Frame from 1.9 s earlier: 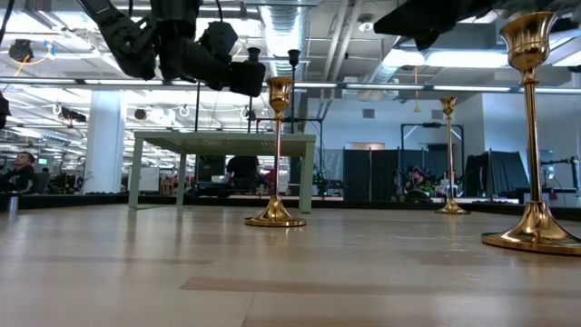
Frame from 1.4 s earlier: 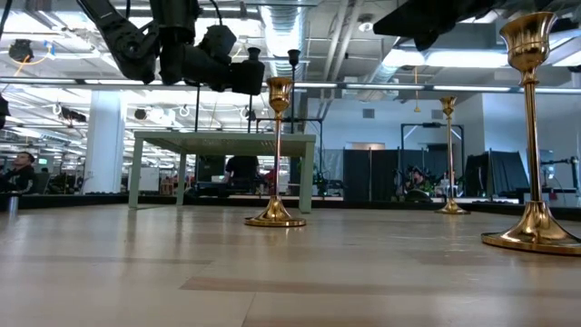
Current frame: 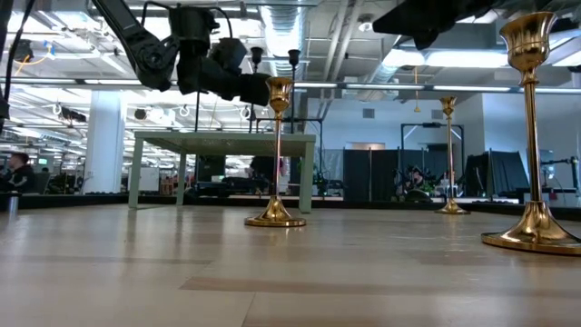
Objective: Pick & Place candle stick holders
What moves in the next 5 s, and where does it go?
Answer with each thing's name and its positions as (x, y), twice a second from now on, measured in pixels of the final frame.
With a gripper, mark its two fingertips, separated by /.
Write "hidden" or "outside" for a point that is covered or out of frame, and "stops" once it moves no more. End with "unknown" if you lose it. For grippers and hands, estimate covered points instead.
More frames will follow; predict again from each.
robot's right gripper: (373, 28)/(373, 28) (374, 31)/(374, 31) (374, 31)/(374, 31) (370, 44)/(370, 44) stops

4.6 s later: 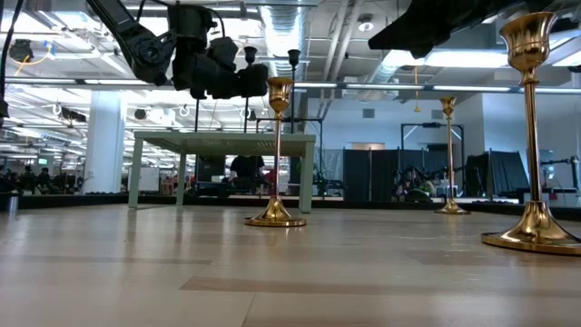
robot's left gripper: (243, 92)/(256, 92) (243, 88)/(258, 89) (238, 68)/(254, 69) (262, 67)/(268, 67) (261, 90)/(262, 90) (269, 120)/(269, 120) (265, 120)/(265, 120) (261, 120)/(261, 120) (257, 121)/(257, 121) stops

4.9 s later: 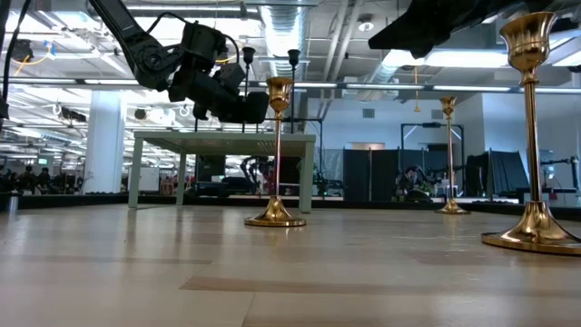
robot's left gripper: (253, 121)/(253, 121) (287, 101)/(287, 101) (252, 39)/(252, 39) (193, 16)/(193, 15) (178, 38)/(178, 38) (173, 26)/(173, 25) (171, 38)/(171, 38) (169, 48)/(169, 47) (169, 48)/(169, 48) (169, 48)/(169, 48) (175, 52)/(175, 52)
robot's right gripper: (369, 45)/(369, 45) (369, 45)/(369, 45) (371, 40)/(371, 40) (386, 39)/(386, 39) (438, 35)/(438, 35) (462, 68)/(462, 68) (467, 120)/(467, 120) (452, 149)/(473, 145) (445, 156)/(473, 151) (444, 154)/(466, 150) (453, 154)/(454, 154)

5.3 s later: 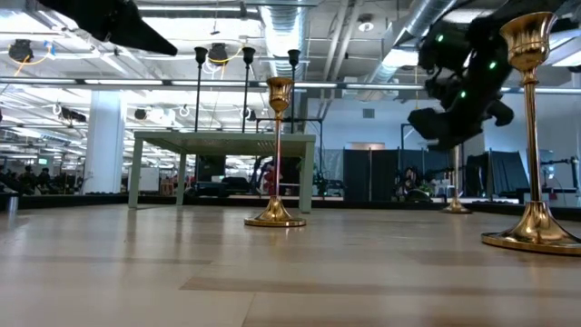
gold candlestick holder: (456, 155) (453, 155) (453, 155) (453, 155) (453, 155) (460, 156) (458, 143) (449, 122) (440, 100) (398, 69) (355, 39)
robot's left gripper: (175, 51)/(175, 51) (172, 45)/(172, 45) (171, 47)/(171, 47) (170, 49)/(170, 49) (169, 50)/(169, 50) (169, 51)/(169, 51) (169, 52)/(169, 52) (167, 52)/(167, 53) (151, 31)/(151, 31) (138, 14)/(138, 14) (150, 25)/(150, 25)
robot's right gripper: (441, 152)/(441, 152) (466, 144)/(466, 144) (472, 144)/(480, 143) (447, 137)/(475, 135) (442, 158)/(470, 153) (451, 165)/(468, 161) (458, 165)/(460, 165) (439, 132)/(439, 132) (431, 110)/(431, 110) (412, 91)/(412, 91) (354, 46)/(354, 46)

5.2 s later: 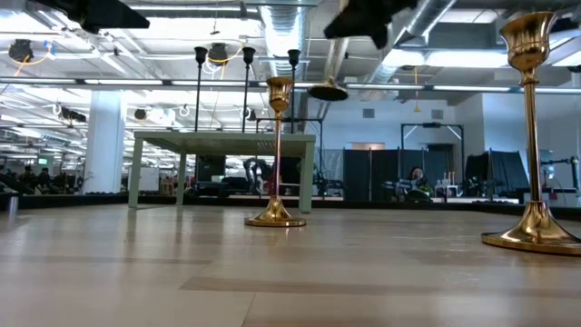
gold candlestick holder: (338, 26) (309, 25) (307, 21) (291, 35) (271, 55) (267, 70) (268, 73) (266, 82) stops
robot's right gripper: (326, 36)/(326, 36) (297, 32)/(297, 32) (296, 27)/(296, 27) (281, 37)/(281, 37) (262, 60)/(262, 60) (257, 73)/(257, 73) (260, 76)/(260, 76) (257, 89)/(257, 89) stops

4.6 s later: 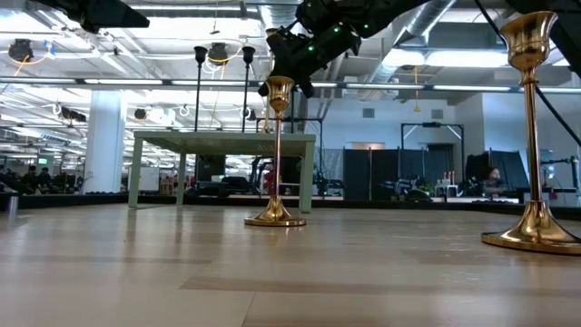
robot's left gripper: (152, 28)/(152, 27) (152, 28)/(152, 27) (152, 28)/(152, 27) (152, 28)/(152, 27) (152, 28)/(152, 27) (152, 28)/(152, 27) (153, 23)/(153, 23) (162, 41)/(162, 41) outside outside outside
robot's right gripper: (261, 93)/(261, 93) (260, 91)/(260, 91) (261, 93)/(261, 93) (257, 90)/(262, 94) (290, 60)/(294, 70) (331, 40)/(330, 48) (352, 44)/(354, 46) (357, 64)/(361, 64) (347, 68)/(350, 68) (345, 64)/(349, 65) (345, 63)/(348, 64)

